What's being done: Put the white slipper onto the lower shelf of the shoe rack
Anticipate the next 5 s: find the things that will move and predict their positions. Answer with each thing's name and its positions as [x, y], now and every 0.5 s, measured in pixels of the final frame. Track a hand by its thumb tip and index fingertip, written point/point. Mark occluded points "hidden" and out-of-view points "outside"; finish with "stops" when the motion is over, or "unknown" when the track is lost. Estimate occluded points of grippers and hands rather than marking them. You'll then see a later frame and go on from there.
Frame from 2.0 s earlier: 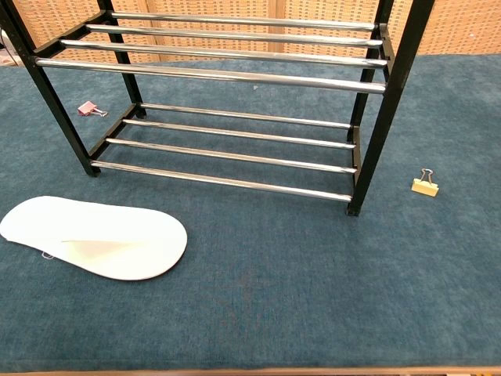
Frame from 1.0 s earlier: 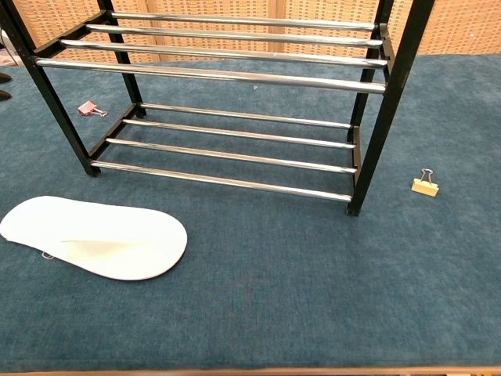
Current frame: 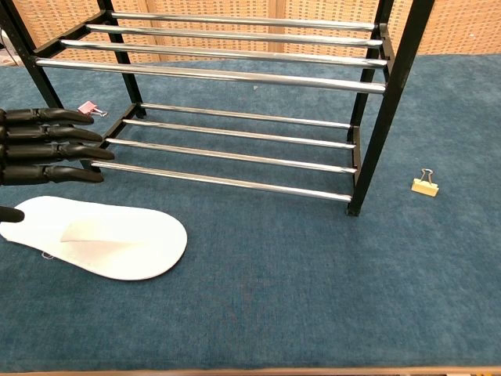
white slipper: [97, 237] [97, 237] [97, 237] [97, 237] [89, 242] [69, 222] [77, 181] [90, 173] [100, 172] [109, 163] [116, 151]
five-fingered robot hand: [23, 216]/[103, 179] [54, 225]/[136, 200] [81, 233]/[160, 216] [88, 238]/[170, 233] [85, 246]/[118, 249] [71, 225]/[92, 226] [90, 169]/[113, 173] [118, 155]/[137, 160] [136, 153]/[155, 158] [150, 144]/[165, 150] [161, 129]/[171, 139]

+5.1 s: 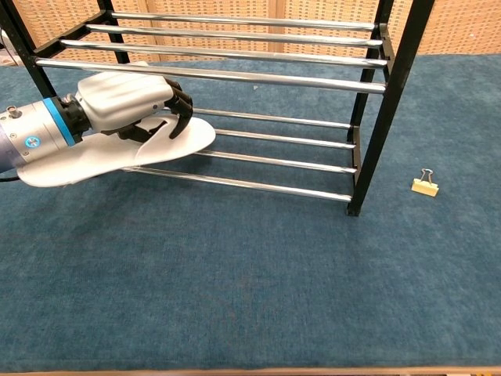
white slipper: [117, 149] [125, 142] [135, 136] [141, 135] [142, 134] [142, 129] [142, 126] [151, 139] [159, 148] stops
five-fingered robot hand: [163, 126]/[171, 137] [169, 117]/[176, 129] [177, 110]/[184, 123] [183, 111]/[188, 125] [185, 110]/[189, 124] [187, 104]/[189, 119] [186, 101]/[188, 116] [182, 107]/[190, 113] [177, 113]/[193, 108] [174, 117]/[193, 106] [169, 122]/[191, 109]

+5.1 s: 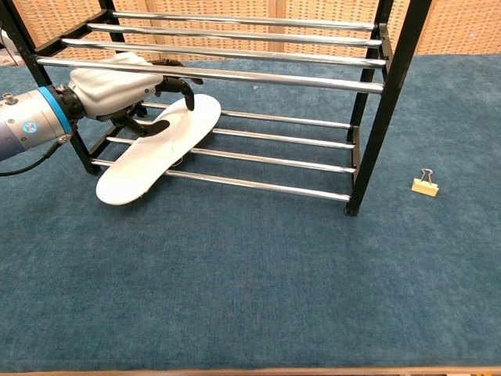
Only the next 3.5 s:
five-fingered robot hand: [168, 123]/[191, 110] [168, 130]/[193, 116] [174, 141]/[200, 126] [186, 164]/[214, 149] [163, 200]/[199, 184] [81, 209]/[119, 187] outside outside

